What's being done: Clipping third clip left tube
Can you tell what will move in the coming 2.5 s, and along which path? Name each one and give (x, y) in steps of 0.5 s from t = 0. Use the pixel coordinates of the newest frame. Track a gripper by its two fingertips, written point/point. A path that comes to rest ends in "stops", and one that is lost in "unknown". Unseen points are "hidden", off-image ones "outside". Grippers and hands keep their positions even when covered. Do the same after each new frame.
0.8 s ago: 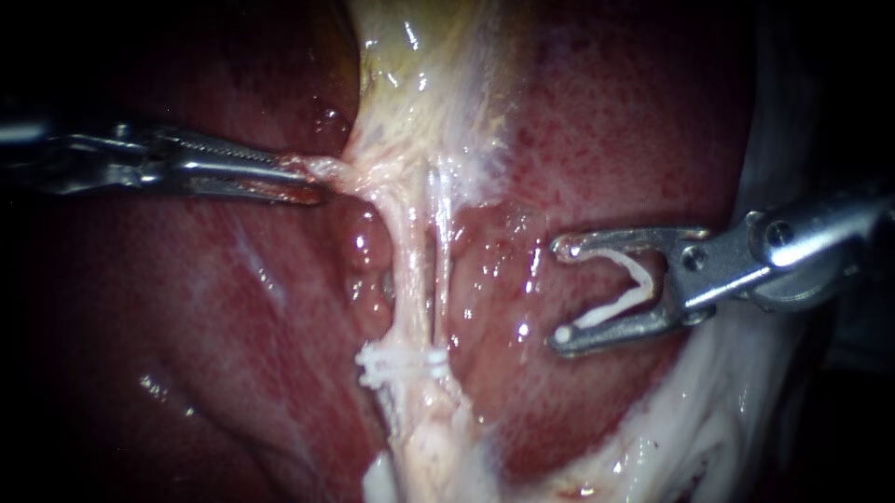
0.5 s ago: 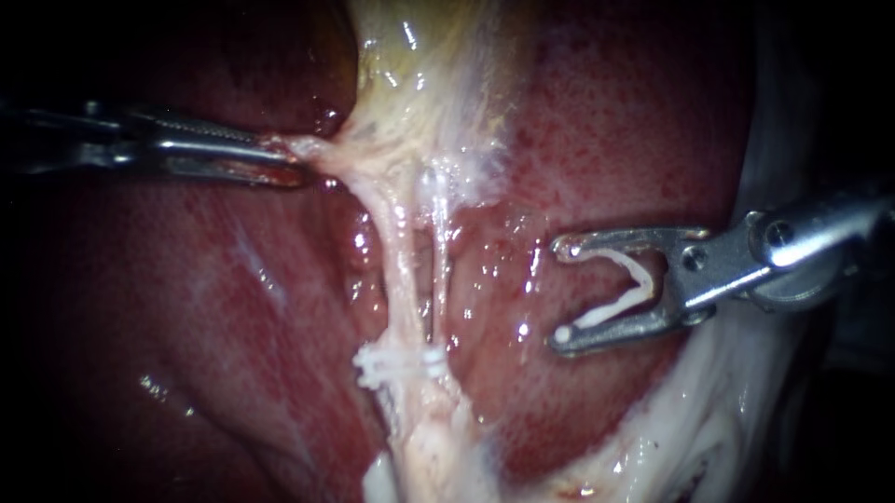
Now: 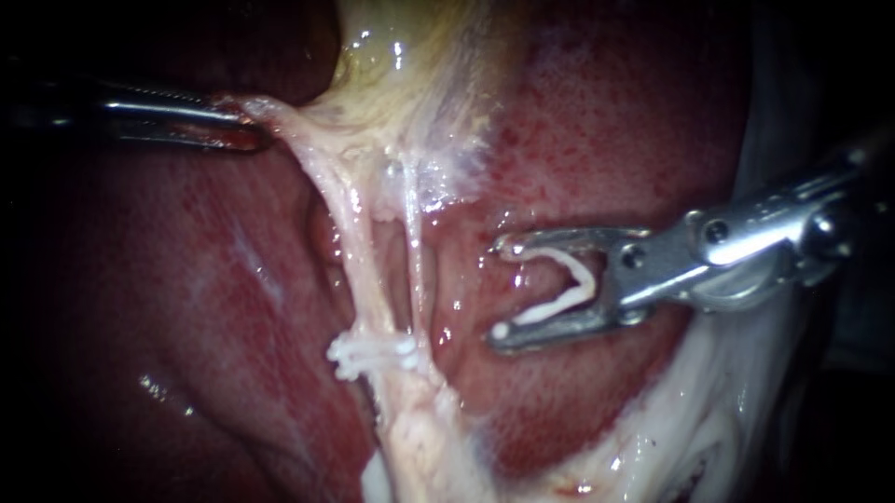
white surgical clip: (551, 288) (438, 299) (436, 292) (362, 302) (353, 289) (345, 279)
right gripper: (496, 246)/(489, 338) (400, 268)/(379, 347) (399, 264)/(383, 333) (319, 275)/(305, 340) (305, 274)/(296, 318) (294, 272)/(288, 300)

